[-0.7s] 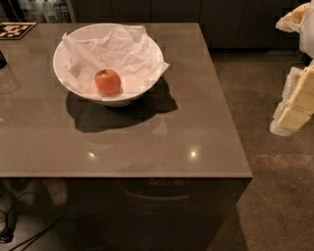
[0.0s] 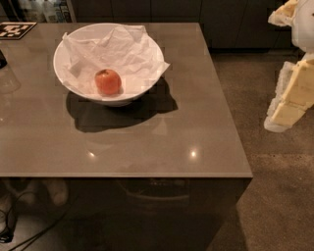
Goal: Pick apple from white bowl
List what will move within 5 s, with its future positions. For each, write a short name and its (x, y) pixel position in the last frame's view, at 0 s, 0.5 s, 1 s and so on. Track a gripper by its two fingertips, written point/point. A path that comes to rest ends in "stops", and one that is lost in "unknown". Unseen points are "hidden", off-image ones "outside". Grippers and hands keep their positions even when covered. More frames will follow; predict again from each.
robot gripper: (274, 128)/(279, 96) (256, 118)/(261, 85) (237, 108)/(242, 74) (205, 83)/(210, 49) (171, 52)/(177, 21) (155, 51)/(161, 22) (139, 51)/(145, 23) (129, 54)/(135, 27) (122, 58)/(128, 32) (117, 63)/(122, 38) (111, 73)/(117, 49)

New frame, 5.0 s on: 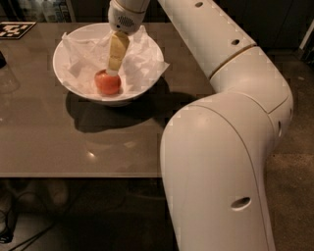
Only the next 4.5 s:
red apple: (108, 82) (108, 82) (108, 82) (108, 82) (108, 82) (108, 82) (108, 81) (108, 79) (104, 73) (100, 66)
robot gripper: (111, 73)/(117, 49) (111, 83)/(117, 59) (111, 90)/(116, 65) (109, 94)/(115, 69) (108, 95)/(114, 72) (107, 95)/(112, 75) (107, 93)/(111, 76) (106, 91)/(110, 75) (104, 86)/(107, 70) (100, 81)/(104, 63)

